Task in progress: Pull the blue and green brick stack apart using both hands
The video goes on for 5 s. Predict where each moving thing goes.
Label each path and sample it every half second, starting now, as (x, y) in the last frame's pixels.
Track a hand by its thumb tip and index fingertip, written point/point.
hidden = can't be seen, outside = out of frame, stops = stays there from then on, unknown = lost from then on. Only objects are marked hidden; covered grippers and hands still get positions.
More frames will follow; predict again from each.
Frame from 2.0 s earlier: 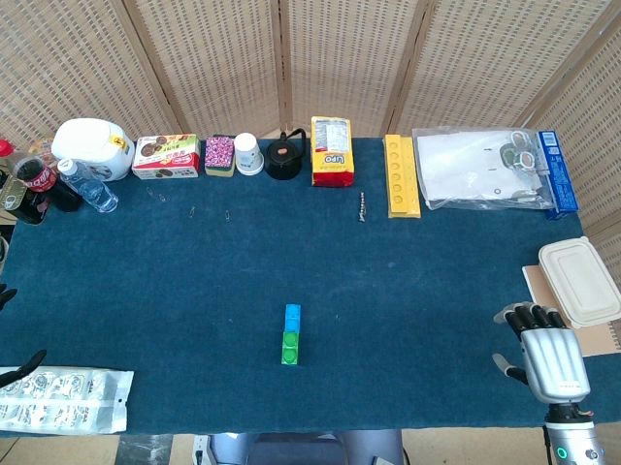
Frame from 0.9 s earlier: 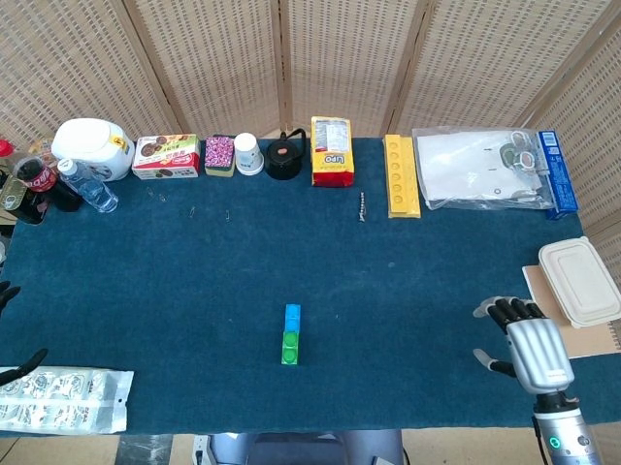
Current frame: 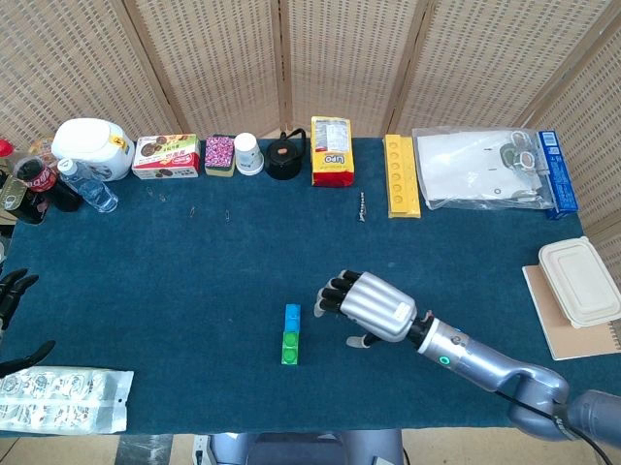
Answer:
long blue brick: (291, 334) (291, 334) (291, 334) (291, 334) (291, 334) (291, 334) (291, 334) (291, 333) (291, 329) (304, 318) (316, 300)
short green brick: (290, 348) (290, 348) (290, 348) (290, 348) (290, 348) (290, 348) (290, 348) (288, 346) (293, 333) (313, 313) (330, 293)
left robot hand: (54, 342)/(38, 277) (47, 340)/(30, 275) (35, 345)/(17, 280) (29, 347)/(9, 282) (26, 348)/(5, 283) (24, 349)/(1, 284) (21, 350)/(0, 286) (23, 351)/(4, 286) (53, 348)/(37, 283) (117, 337)/(111, 271) (179, 322)/(180, 267)
right robot hand: (348, 341)/(317, 314) (313, 345)/(275, 326) (303, 347)/(264, 340) (299, 347)/(259, 346) (299, 348)/(259, 349) (299, 349)/(262, 349) (298, 349)/(268, 347) (297, 350)/(276, 340) (297, 345)/(286, 323) (309, 326)/(311, 301) (321, 307)/(330, 279)

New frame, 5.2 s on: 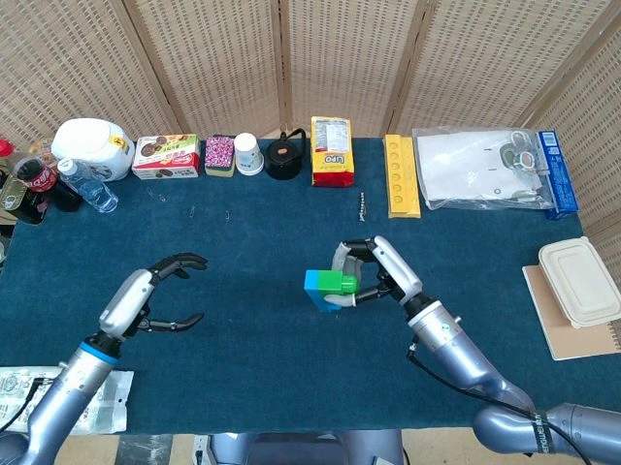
long blue brick: (320, 292) (329, 283) (327, 287) (321, 292) (317, 296) (313, 298) (312, 298) (312, 297) (295, 294) (269, 291) (221, 297)
short green brick: (336, 285) (348, 278) (347, 282) (340, 286) (335, 290) (331, 292) (329, 292) (331, 290) (341, 285) (356, 279) (361, 297)
left robot hand: (203, 315)/(206, 267) (253, 310)/(255, 273) (272, 305)/(275, 274) (284, 303)/(289, 277) (296, 304)/(301, 276) (305, 305)/(311, 277) (309, 305)/(315, 278) (308, 303)/(315, 274) (290, 301)/(296, 271) (263, 298)/(265, 269) (220, 307)/(222, 283)
right robot hand: (326, 298)/(336, 270) (336, 291)/(347, 264) (335, 295)/(346, 267) (329, 299)/(339, 271) (323, 304)/(334, 276) (320, 305)/(331, 277) (317, 305)/(329, 277) (320, 304)/(331, 275) (330, 298)/(341, 270) (345, 290)/(357, 263) (353, 309)/(361, 286)

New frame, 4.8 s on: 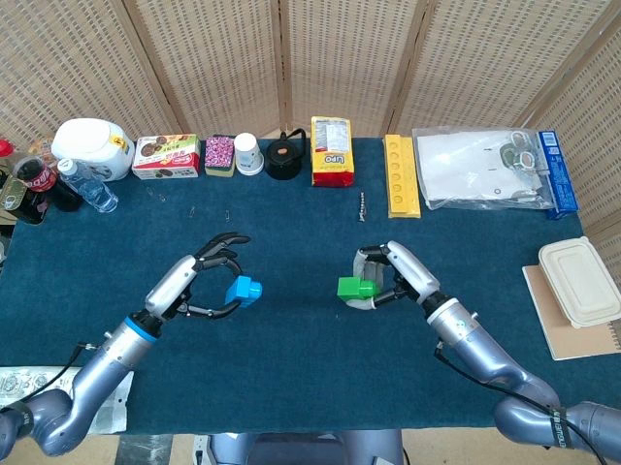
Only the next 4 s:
long blue brick: (244, 292) (188, 306) (179, 300) (195, 294) (227, 291) (232, 292) stops
short green brick: (356, 290) (368, 308) (369, 307) (363, 312) stops
left robot hand: (240, 301)/(242, 276) (191, 317)/(193, 294) (184, 311)/(184, 290) (201, 304)/(202, 280) (230, 300)/(237, 270) (217, 292)/(226, 239) (148, 296)/(141, 232) (59, 326)/(33, 261) (24, 346)/(0, 282)
right robot hand: (347, 302)/(358, 277) (362, 320)/(365, 299) (374, 318)/(366, 297) (375, 312)/(359, 280) (380, 302)/(366, 265) (398, 288)/(389, 249) (441, 290)/(438, 252) (485, 305)/(486, 271) (506, 323)/(510, 291)

